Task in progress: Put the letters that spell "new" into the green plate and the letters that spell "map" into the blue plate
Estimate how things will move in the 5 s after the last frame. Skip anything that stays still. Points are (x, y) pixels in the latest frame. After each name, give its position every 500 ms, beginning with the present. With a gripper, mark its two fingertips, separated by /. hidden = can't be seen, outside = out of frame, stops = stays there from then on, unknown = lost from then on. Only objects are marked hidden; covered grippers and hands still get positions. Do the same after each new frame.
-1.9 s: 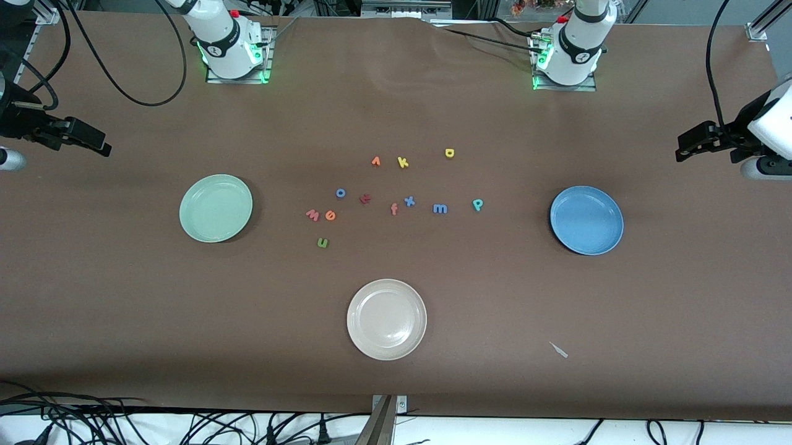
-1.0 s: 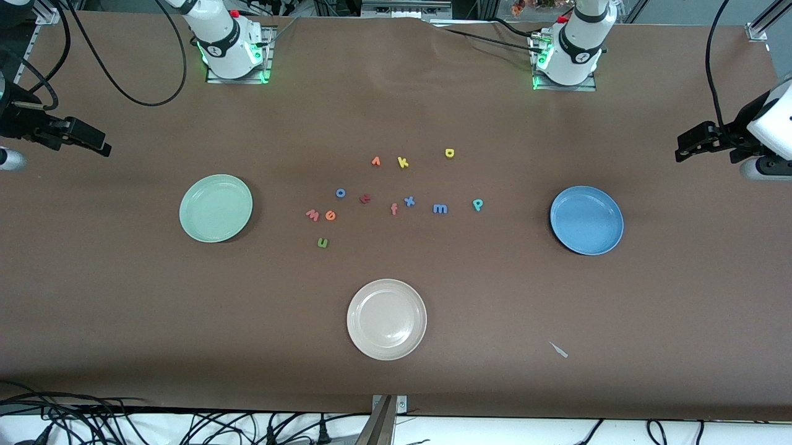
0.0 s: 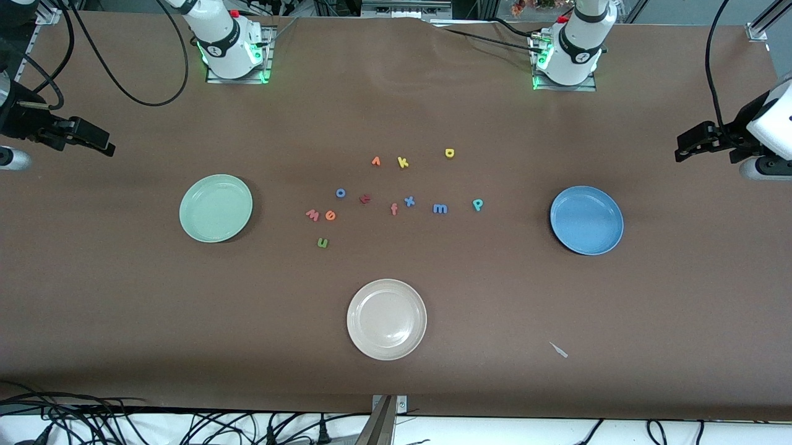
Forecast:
robot's left gripper: (679, 156)/(730, 158) (679, 156)/(730, 158) (678, 157)/(729, 158) (678, 157)/(728, 158) (678, 157)/(728, 158) (678, 157)/(728, 158) (678, 157)/(728, 158) (677, 157)/(728, 158) (677, 157)/(728, 158) (672, 158)/(723, 160) (646, 170)/(693, 174)
robot's right gripper: (66, 147)/(111, 152) (66, 147)/(111, 152) (66, 147)/(111, 152) (66, 147)/(111, 152) (66, 147)/(111, 152) (66, 147)/(111, 152) (66, 147)/(111, 152) (66, 147)/(111, 152) (67, 147)/(112, 152) (79, 148)/(124, 151) (143, 183)/(186, 181)

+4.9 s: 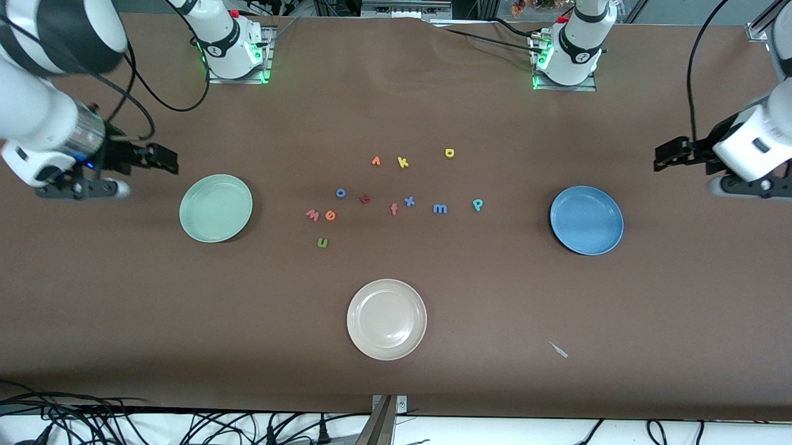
green letter n: (323, 242) (323, 242) (323, 242) (323, 242) (323, 242) (323, 242) (323, 242) (307, 243) hidden hidden (220, 201)
robot's left gripper: (657, 166)/(706, 169) (579, 175)/(623, 182) (484, 168)/(522, 174) (444, 152)/(477, 156) (436, 158)/(465, 160) (438, 158)/(462, 160) (441, 156)/(459, 158) (444, 155)/(458, 156) (447, 156)/(456, 157) (449, 163)/(459, 163) (481, 189)/(492, 190)
robot's right gripper: (131, 171)/(175, 170) (216, 223)/(253, 223) (269, 222)/(302, 227) (293, 233)/(317, 236) (303, 237)/(327, 240) (308, 241)/(330, 243) (313, 240)/(329, 242) (310, 245)/(319, 246) (244, 229)/(253, 229) (211, 204)/(220, 203) (206, 198)/(225, 197)

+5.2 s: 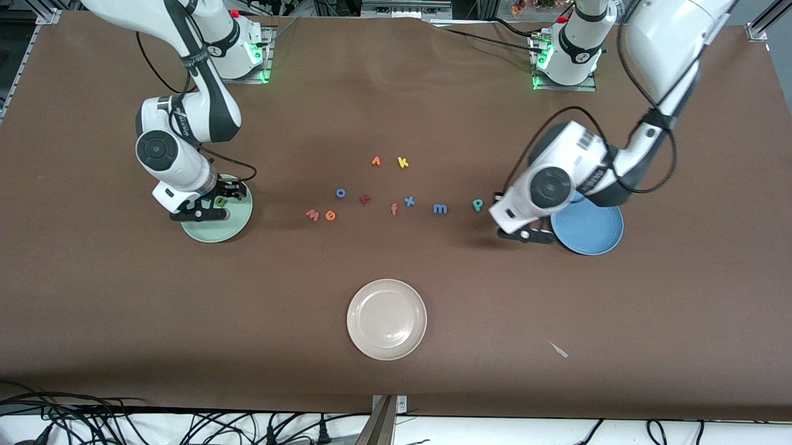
orange letter e: (330, 215) (330, 215) hidden hidden hidden hidden hidden hidden hidden (234, 201) (234, 201)
robot's left gripper: (513, 204)/(524, 205) (573, 221)/(584, 224) (549, 227)/(581, 234) (486, 223)/(518, 221) (465, 210)/(493, 201) (463, 206)/(485, 198) (471, 206)/(481, 203) (492, 210)/(502, 207) (551, 219)/(562, 220) (572, 219)/(588, 225) (521, 225)/(554, 227)
robot's right gripper: (209, 198)/(238, 198) (271, 203)/(303, 214) (310, 205)/(334, 223) (322, 211)/(338, 224) (327, 215)/(335, 223) (306, 214)/(314, 220) (230, 209)/(240, 211) (221, 201)/(239, 203) (230, 204)/(264, 197) (275, 227)/(301, 207) (295, 226)/(316, 207)

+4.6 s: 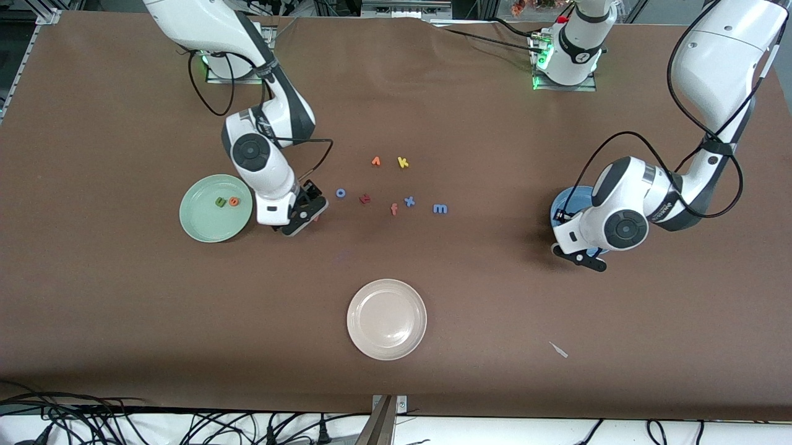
pink letter w: (312, 214) hidden hidden hidden hidden hidden hidden hidden hidden hidden (205, 205)
robot's left gripper: (564, 219)/(585, 226) (505, 226)/(538, 223) (449, 224)/(473, 205) (442, 224)/(454, 196) (439, 226)/(447, 198) (438, 228)/(443, 205) (438, 222)/(440, 213) (447, 217)/(451, 209) (498, 220)/(507, 215) (556, 226)/(567, 227) (592, 228)/(611, 233)
robot's right gripper: (286, 226)/(312, 206) (299, 226)/(318, 208) (305, 226)/(320, 210) (308, 223)/(315, 216) (295, 223)/(302, 216) (211, 218)/(219, 211) (191, 211)/(199, 205) (196, 208)/(208, 200) (185, 215)/(214, 199) (171, 209)/(205, 194) (122, 180)/(164, 166)

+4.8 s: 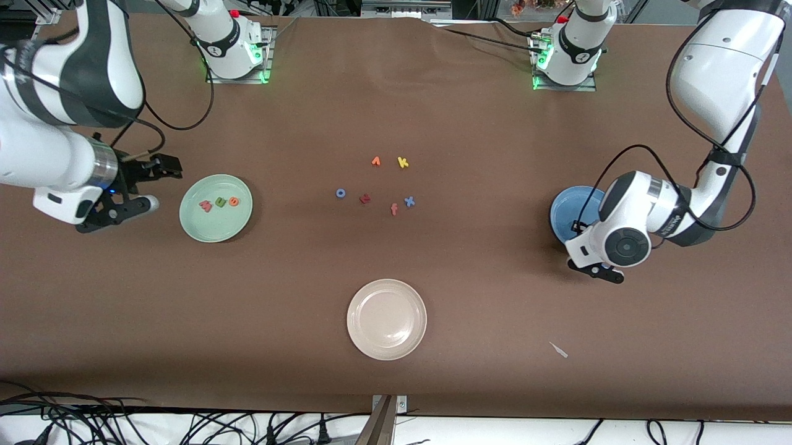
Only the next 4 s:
robot's left gripper: (590, 229)/(602, 232) (601, 227)/(636, 234) (633, 227)/(670, 228) (664, 206)/(708, 203) (673, 145)/(724, 145) (670, 149)/(720, 148) stops
robot's right gripper: (137, 189)/(177, 175) (98, 166)/(144, 152) (94, 166)/(141, 154) (61, 167)/(111, 159) (45, 143)/(93, 140) stops

